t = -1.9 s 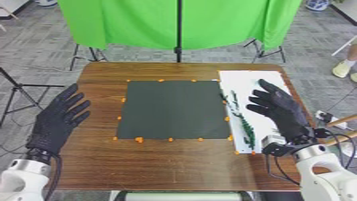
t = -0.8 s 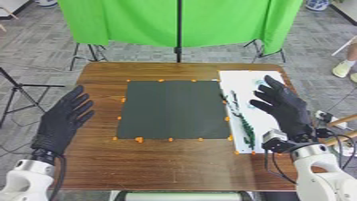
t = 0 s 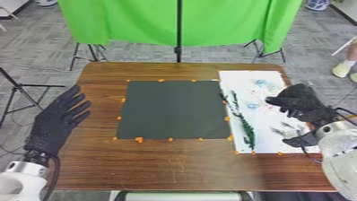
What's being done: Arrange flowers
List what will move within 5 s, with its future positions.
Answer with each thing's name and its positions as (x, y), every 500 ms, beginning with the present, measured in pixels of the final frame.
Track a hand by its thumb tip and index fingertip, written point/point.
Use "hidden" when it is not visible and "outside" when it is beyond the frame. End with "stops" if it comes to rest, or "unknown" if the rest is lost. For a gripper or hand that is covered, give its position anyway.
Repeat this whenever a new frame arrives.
green fern leaf: (248, 132) (248, 132) (248, 132) (248, 132) (248, 132) (247, 132) (247, 132) (249, 133) (251, 129) (250, 107) (218, 102)
left robot hand: (78, 86)/(84, 95) (78, 85)/(84, 95) (78, 87)/(84, 97) (78, 87)/(84, 97) (78, 87)/(85, 97) (78, 87)/(85, 97) (79, 86)/(85, 96) (78, 86)/(85, 96) (78, 86)/(85, 95) (75, 86)/(81, 95) (60, 90)/(66, 99)
right robot hand: (267, 100)/(277, 99) (247, 134)/(263, 130) (243, 136)/(258, 129) (241, 139)/(253, 130) (240, 142)/(248, 132) (237, 141)/(244, 133) (238, 138)/(244, 132) (242, 138)/(246, 133) (245, 131)/(249, 126) (244, 109)/(249, 104) (211, 104)/(215, 99)

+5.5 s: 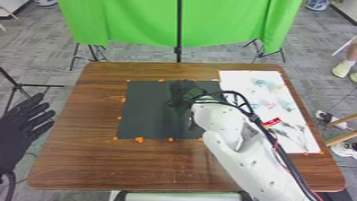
green fern leaf: (177, 102) (153, 110) (142, 116) (141, 120) stops
left robot hand: (42, 94)/(49, 104) (57, 92)/(62, 102) (65, 91)/(70, 101) (70, 89)/(75, 99) (67, 91)/(72, 101) (58, 96)/(64, 106) (54, 100)/(61, 111) (56, 102)/(62, 112) stops
right robot hand: (170, 104)/(173, 98) (146, 114)/(149, 108) (137, 121)/(139, 115) (134, 126)/(137, 120) (130, 120)/(135, 114) (126, 107)/(136, 101) (188, 92)/(200, 87) (261, 100)/(278, 96) (292, 122)/(311, 118) (291, 136)/(308, 130) (291, 140)/(301, 135)

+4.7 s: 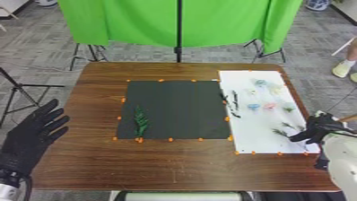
branched sprig with pale buds: (292, 135) (295, 135) (296, 122) (232, 105) (170, 104) (167, 109) (169, 114) (168, 117) (167, 120) stops
left robot hand: (57, 100)/(63, 111) (58, 100)/(64, 109) (58, 100)/(64, 109) (61, 99)/(67, 109) (65, 98)/(71, 108) (67, 98)/(73, 109) (69, 98)/(74, 108) (70, 98)/(75, 108) (72, 98)/(77, 108) stops
right robot hand: (290, 139)/(306, 133) (291, 140)/(298, 136) (290, 128)/(297, 123) (232, 108)/(237, 104) (172, 106)/(176, 99) (167, 110)/(170, 104) (168, 113)/(171, 108) (166, 115)/(170, 110) (164, 117)/(168, 112) (161, 108)/(170, 104) (162, 114)/(170, 109)

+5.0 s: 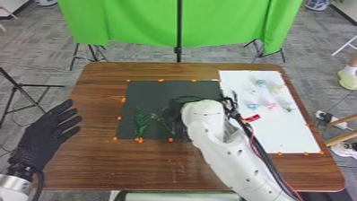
right robot hand: (162, 114)/(170, 109) (162, 119)/(168, 114) (188, 109)/(197, 103) (214, 98)/(225, 91) (227, 101)/(238, 94) (229, 103)/(239, 97) (228, 104)/(236, 99) (227, 106)/(233, 100) stops

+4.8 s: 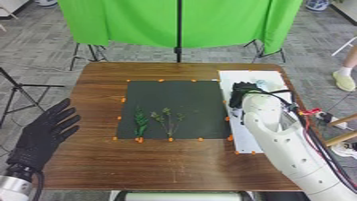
dark green forked sprig: (229, 103) (229, 104) (229, 107) (228, 102) (216, 92) (195, 114) (193, 119) (193, 120) stops
right robot hand: (230, 106)/(233, 101) (228, 104)/(231, 101) (228, 106)/(232, 102) (229, 102)/(233, 98) (216, 93)/(220, 88) (196, 116)/(197, 111) (195, 120)/(197, 115) (193, 121)/(195, 114) (193, 117)/(199, 109) (194, 109)/(206, 98) (242, 103)/(247, 88)

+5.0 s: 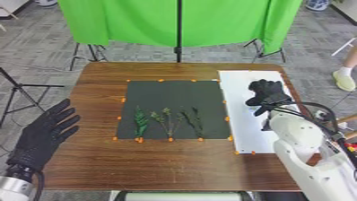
light blue flower: (253, 107) hidden hidden (209, 92) (159, 95) (134, 116) (132, 120) stops
left robot hand: (69, 100)/(74, 110) (69, 99)/(74, 109) (65, 98)/(71, 108) (56, 95)/(61, 105) (61, 93)/(67, 103) (69, 89)/(74, 99) (75, 87)/(80, 97) (77, 87)/(81, 97) (67, 92)/(73, 102) (62, 95)/(68, 105) (61, 95)/(68, 105)
right robot hand: (246, 103)/(250, 88) (247, 109)/(249, 100) (237, 108)/(237, 102) (210, 93)/(209, 87) (155, 93)/(153, 88) (128, 113)/(125, 107) (126, 120)/(123, 112) (127, 117)/(124, 104) (153, 90)/(149, 72) (225, 82)/(225, 63) (272, 97)/(273, 78)

